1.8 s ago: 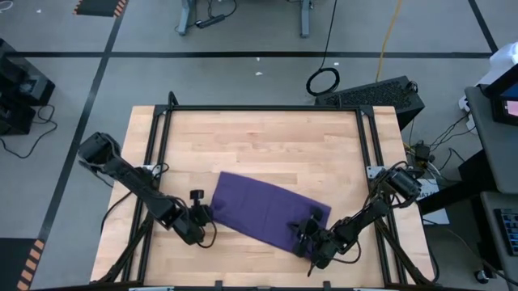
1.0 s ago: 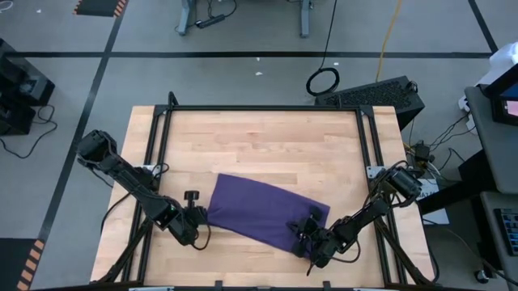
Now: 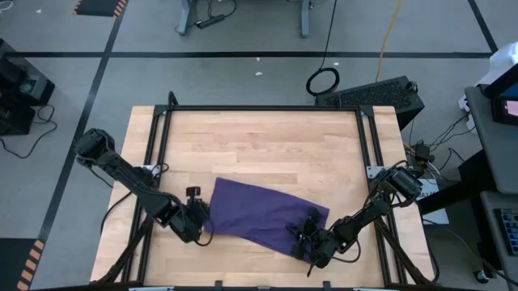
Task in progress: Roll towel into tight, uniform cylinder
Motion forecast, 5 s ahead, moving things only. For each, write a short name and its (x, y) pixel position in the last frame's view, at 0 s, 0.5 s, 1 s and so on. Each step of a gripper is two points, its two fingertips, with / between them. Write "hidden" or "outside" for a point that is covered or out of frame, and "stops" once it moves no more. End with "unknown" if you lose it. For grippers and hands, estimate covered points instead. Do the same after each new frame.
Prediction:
purple towel: (265, 218) (268, 224) (269, 225) (269, 225) (268, 224) (268, 221) (267, 210) (266, 204) stops
robot's left gripper: (209, 208)/(209, 217) (218, 187)/(219, 196) (230, 176)/(230, 184) (226, 176)/(226, 181) (232, 175)/(232, 175) (230, 175)/(230, 179) (234, 161)/(234, 162) (239, 148)/(239, 151) (235, 170)/(237, 180) (227, 188)/(228, 197) (225, 182)/(226, 189)
robot's right gripper: (287, 227)/(287, 227) (291, 230)/(291, 230) (289, 229)/(289, 227) (278, 231)/(278, 231) (277, 230)/(277, 230) (275, 230)/(275, 230) (273, 223)/(273, 223) (271, 217)/(271, 217) (273, 206)/(273, 206) (269, 191)/(269, 191) (267, 193)/(267, 193)

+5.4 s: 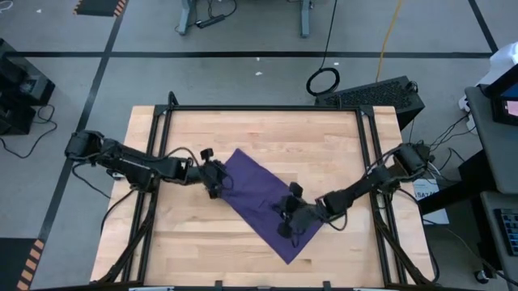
purple towel: (264, 205) (264, 203) (264, 203) (264, 203) (259, 198) (257, 196) (257, 196) (257, 196) (257, 196) (257, 187) (257, 182)
robot's left gripper: (228, 167)/(229, 173) (234, 166)/(234, 166) (235, 156)/(236, 157) (223, 167)/(223, 168) (216, 167)/(216, 167) (229, 183)/(229, 184) (244, 222)/(241, 233) (263, 247)/(256, 258) (266, 242)/(261, 248) (264, 235)/(264, 235) (266, 227)/(266, 227)
robot's right gripper: (269, 206)/(269, 206) (276, 217)/(276, 217) (275, 222)/(275, 222) (272, 208)/(272, 208) (279, 230)/(279, 230) (286, 239)/(286, 239) (286, 236)/(286, 236) (289, 240)/(289, 240) (290, 249)/(290, 249) (284, 253)/(284, 251) (270, 249)/(274, 237)

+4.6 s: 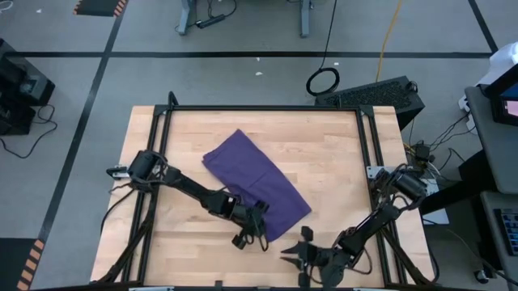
purple towel: (257, 184) (257, 182) (257, 182) (257, 182) (257, 182) (257, 182) (257, 182) (257, 183) (265, 194) (274, 200) (277, 201)
robot's left gripper: (264, 233)/(264, 233) (266, 227)/(266, 227) (266, 228)/(266, 228) (266, 228)/(266, 228) (266, 228)/(266, 228) (267, 228)/(267, 228) (267, 228)/(267, 228) (264, 225)/(262, 229) (229, 197)/(224, 207) (217, 190)/(214, 198) (223, 188)/(219, 197)
robot's right gripper: (280, 256)/(280, 252) (269, 249)/(273, 237) (269, 244)/(273, 233) (270, 242)/(274, 231) (272, 243)/(275, 232) (270, 238)/(274, 227) (270, 234)/(272, 230) (272, 235)/(272, 234) (289, 247)/(289, 247) (306, 247)/(306, 247) (311, 243)/(311, 243)

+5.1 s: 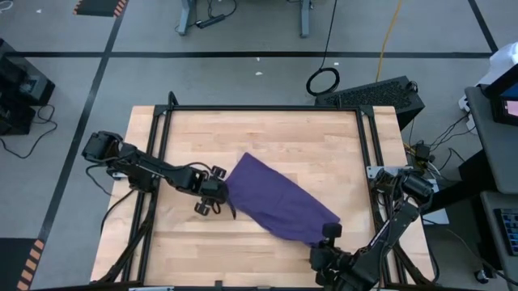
purple towel: (278, 201) (274, 202) (263, 213) (265, 216) (266, 217) (268, 217) stops
robot's left gripper: (222, 188)/(219, 196) (216, 194)/(216, 195) (198, 225)/(198, 225) (207, 215)/(207, 215) (206, 221)/(205, 222) (216, 209)/(215, 210) (226, 188)/(224, 197) (222, 189)/(219, 201) (233, 191)/(231, 201) (232, 199)/(231, 200) (219, 220)/(219, 221)

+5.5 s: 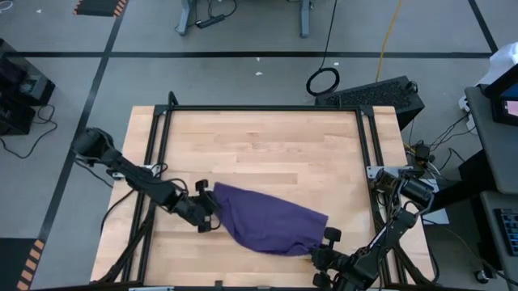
purple towel: (269, 221) (269, 221) (269, 222) (270, 222) (270, 223) (269, 223) (267, 225) (261, 231) (255, 232) (254, 225) (250, 241)
robot's left gripper: (222, 207)/(222, 207) (229, 195)/(229, 206) (228, 203)/(224, 213) (233, 199)/(228, 210) (235, 197)/(229, 207) (234, 203)/(231, 207) (222, 215)/(222, 215) (205, 229)/(205, 229) (196, 240)/(196, 240) (199, 219)/(199, 219) (191, 242)/(191, 242)
robot's right gripper: (307, 248)/(307, 248) (308, 250)/(308, 250) (308, 252)/(308, 252) (309, 254)/(309, 254) (309, 254)/(309, 254) (309, 254)/(309, 254) (308, 254)/(308, 254) (306, 258)/(306, 258) (308, 257)/(308, 257) (308, 236)/(308, 236) (313, 261)/(313, 261)

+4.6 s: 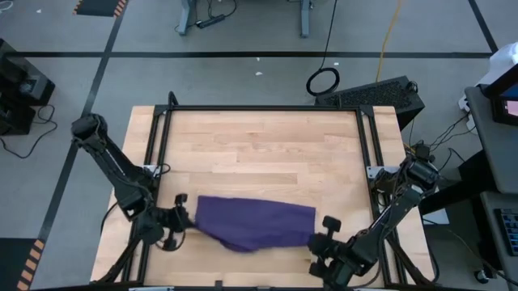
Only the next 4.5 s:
purple towel: (254, 223) (248, 246) (243, 243) (238, 241) (233, 238) (232, 238) (231, 237) (231, 237) (231, 236) (240, 227)
robot's left gripper: (197, 229)/(197, 229) (191, 234)/(191, 234) (187, 232)/(187, 232) (181, 240)/(181, 240) (175, 237)/(175, 237) (175, 237)/(175, 238) (176, 236)/(177, 237) (172, 242)/(172, 252) (184, 240)/(184, 249) (187, 214)/(188, 224)
robot's right gripper: (308, 242)/(308, 242) (313, 254)/(313, 254) (303, 233)/(303, 233) (303, 236)/(303, 236) (295, 222)/(295, 222) (290, 218)/(291, 216) (286, 221)/(288, 213) (266, 227)/(266, 226) (272, 226)/(272, 225) (282, 224)/(282, 224)

